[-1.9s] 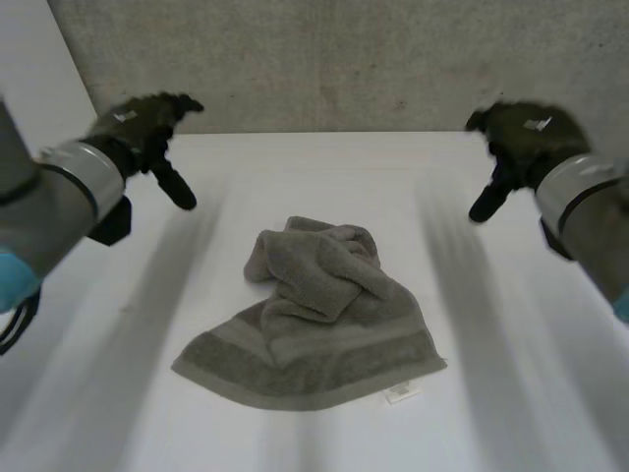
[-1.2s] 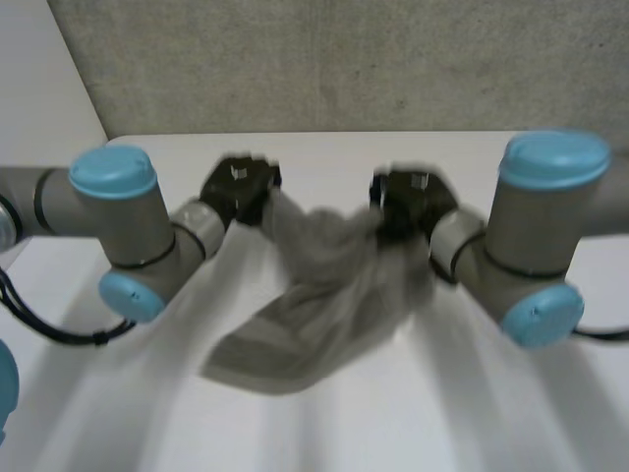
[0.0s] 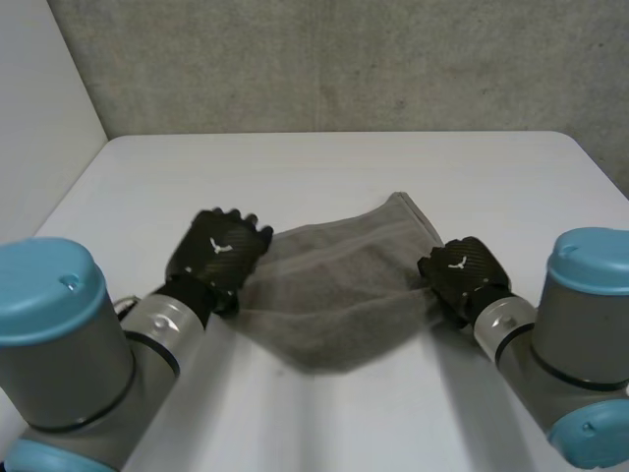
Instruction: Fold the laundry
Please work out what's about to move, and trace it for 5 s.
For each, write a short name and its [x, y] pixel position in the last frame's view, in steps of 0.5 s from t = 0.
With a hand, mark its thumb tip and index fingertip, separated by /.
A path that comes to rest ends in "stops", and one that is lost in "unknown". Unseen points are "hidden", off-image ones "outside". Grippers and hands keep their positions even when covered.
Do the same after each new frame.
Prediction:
gray towel: [346, 290] [346, 290] [346, 290] [346, 290] [373, 258] [406, 255] [385, 144] [355, 202] [344, 228] [344, 236] [369, 263]
left robot hand: [232, 311]/[269, 232] [229, 336]/[261, 278] [234, 332]/[256, 302] [235, 337]/[255, 311] [223, 261]/[240, 238] [196, 206]/[212, 190] [193, 79]/[207, 66] [221, 218]/[233, 204] [238, 209]/[251, 187] [245, 166]/[261, 138] [234, 210]/[248, 186]
right robot hand: [439, 294]/[423, 270] [451, 288]/[433, 260] [451, 289]/[433, 261] [449, 289]/[432, 262] [473, 237]/[454, 209] [503, 202]/[478, 175] [493, 74]/[474, 50] [442, 197]/[421, 167] [430, 272]/[412, 229] [432, 308]/[420, 253] [451, 302]/[434, 251]

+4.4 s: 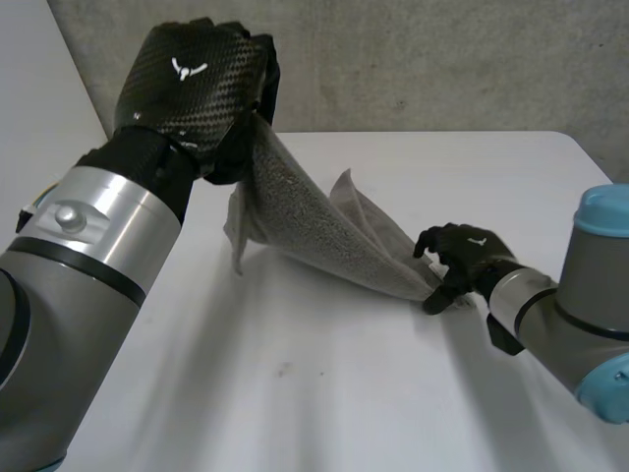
gray towel: [339, 231] [364, 258] [388, 284] [413, 311] [416, 307] [378, 205] [322, 121] [326, 221] [359, 199] [408, 205] [432, 202]
left robot hand: [248, 157]/[263, 128] [237, 202]/[251, 176] [225, 246]/[239, 225] [214, 290]/[226, 273] [218, 287]/[230, 270] [220, 285]/[232, 267] outside [204, 305]/[218, 280] [205, 306]/[223, 216] [239, 297]/[252, 225] [209, 232]/[215, 211]
right robot hand: [429, 309]/[417, 254] [447, 303]/[431, 251] [466, 298]/[445, 248] [485, 292]/[459, 246] [497, 269]/[476, 231] [505, 256]/[486, 222] outside [494, 300]/[475, 265] [501, 128]/[486, 98] [513, 79]/[501, 51] [570, 71]/[558, 45]

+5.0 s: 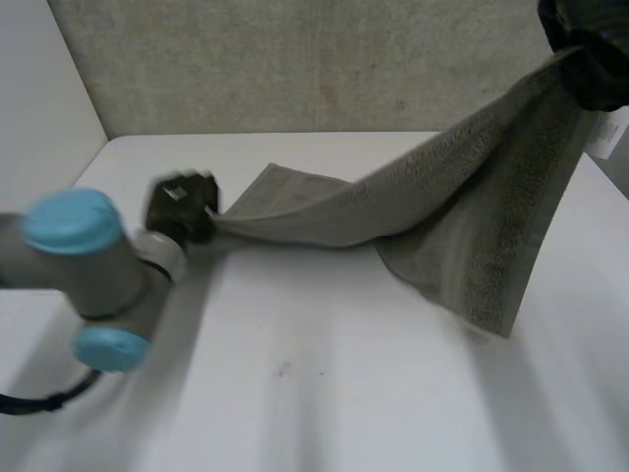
gray towel: [432, 202] [314, 224] [305, 194] [319, 222] [334, 251] [342, 272] [324, 267] [313, 265] [309, 265] [298, 265] [291, 265]
left robot hand: [209, 232]/[215, 211] [102, 155]/[120, 126] [152, 110]/[149, 84] [173, 152]/[174, 127] [193, 194]/[199, 171] [206, 228]/[219, 201] [188, 225]/[217, 171] [190, 214]/[239, 160] [188, 214]/[244, 166] [169, 214]/[225, 166] [155, 213]/[211, 165]
right robot hand: [570, 71]/[558, 45] [591, 138]/[572, 110] [537, 88]/[524, 59] [524, 143]/[510, 115] [511, 197]/[496, 171] [500, 241]/[483, 209] [494, 243]/[468, 180] [492, 266]/[463, 196] [492, 276]/[462, 205] [489, 281]/[459, 210] [487, 285]/[456, 213]

